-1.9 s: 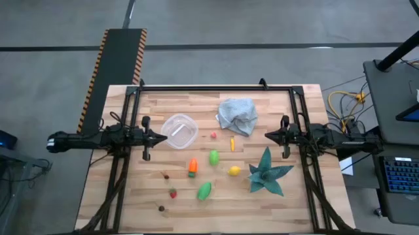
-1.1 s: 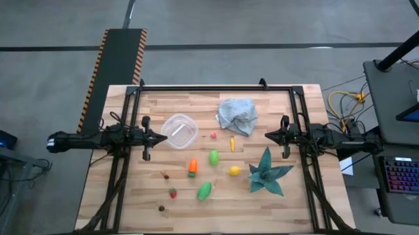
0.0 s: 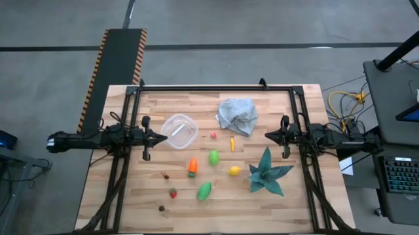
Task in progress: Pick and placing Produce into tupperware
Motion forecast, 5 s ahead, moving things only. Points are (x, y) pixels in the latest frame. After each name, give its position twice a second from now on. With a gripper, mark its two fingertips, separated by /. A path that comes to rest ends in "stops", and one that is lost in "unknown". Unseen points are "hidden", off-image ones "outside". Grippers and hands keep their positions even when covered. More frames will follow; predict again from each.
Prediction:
robot's left gripper: (167, 138)/(167, 138) (167, 138)/(167, 138) (167, 138)/(167, 138) (167, 137)/(167, 137) (167, 137)/(167, 137) (165, 133)/(165, 133) (164, 129)/(165, 130) (163, 124)/(165, 130) stops
robot's right gripper: (264, 135)/(264, 135) (264, 135)/(264, 135) (264, 135)/(264, 135) (264, 135)/(264, 135) (265, 134)/(265, 134) (266, 130)/(266, 127) (267, 128)/(268, 121) (255, 120)/(257, 111) (230, 119)/(234, 111) (228, 128)/(233, 121) (231, 133)/(236, 126)

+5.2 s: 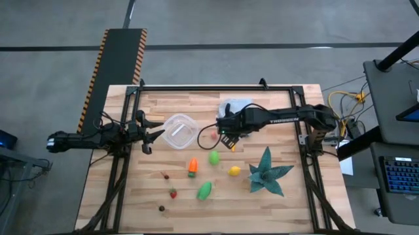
small yellow toy banana: (232, 144) (232, 144) (232, 144) hidden hidden hidden hidden (204, 134) (188, 130) hidden hidden
robot's right gripper: (233, 135)/(238, 129) (230, 141)/(236, 136) (227, 144)/(233, 140) (229, 145)/(235, 141) (231, 145)/(235, 143) (233, 145)/(233, 145) (221, 142)/(221, 142) (203, 135)/(203, 135) (186, 130)/(186, 130) (183, 127)/(183, 127) (184, 127)/(185, 127)

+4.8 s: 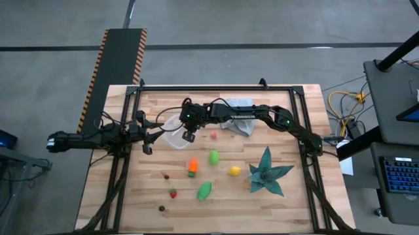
robot's right gripper: (184, 127)/(184, 127) (184, 128)/(185, 127) (183, 128)/(185, 123) (194, 125)/(196, 119) (206, 127)/(208, 121) (209, 134)/(211, 127) (210, 139)/(215, 129) (209, 142)/(213, 133) (210, 141)/(214, 134) (212, 139)/(214, 135) (213, 137)/(214, 135)

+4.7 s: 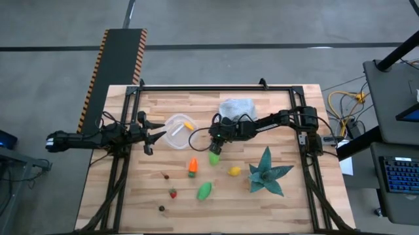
small pink toy peach: hidden hidden hidden (197, 123) (195, 117) (191, 120) hidden hidden hidden (192, 133) (192, 133)
robot's right gripper: (212, 138)/(214, 136) (211, 135)/(212, 133) (201, 129)/(202, 127) (196, 124)/(196, 122) (192, 117)/(193, 115) (189, 121)/(189, 118) (186, 132)/(187, 129) (187, 133)/(188, 130) (188, 133)/(189, 127) (203, 127)/(204, 120) (220, 155)/(217, 141)

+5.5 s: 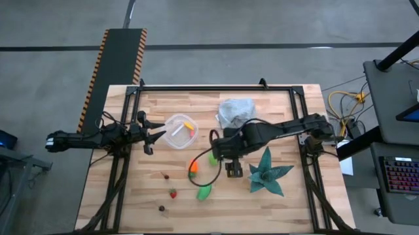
robot's right gripper: (226, 164)/(225, 151) (234, 171)/(233, 158) (234, 175)/(232, 163) (235, 177)/(233, 166) (236, 180)/(235, 170) (236, 180)/(235, 170) (236, 179)/(235, 170) (234, 179)/(234, 171) (233, 178)/(233, 171) (223, 166)/(223, 158) (199, 144)/(199, 136)

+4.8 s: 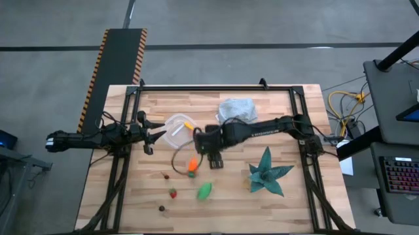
small pink toy peach: (192, 133) hidden hidden hidden hidden hidden hidden (185, 142) stops
yellow toy lemon: hidden hidden (184, 127) (185, 129) (187, 130) (188, 132) (189, 134) stops
robot's right gripper: (209, 155)/(208, 147) (188, 134)/(188, 126) (182, 133)/(183, 126) (185, 132)/(185, 125) (186, 132)/(186, 125) (185, 134)/(186, 123) (188, 129)/(188, 118) (197, 143)/(198, 131) (204, 146)/(210, 136) (205, 159)/(215, 151) (205, 159)/(217, 154)

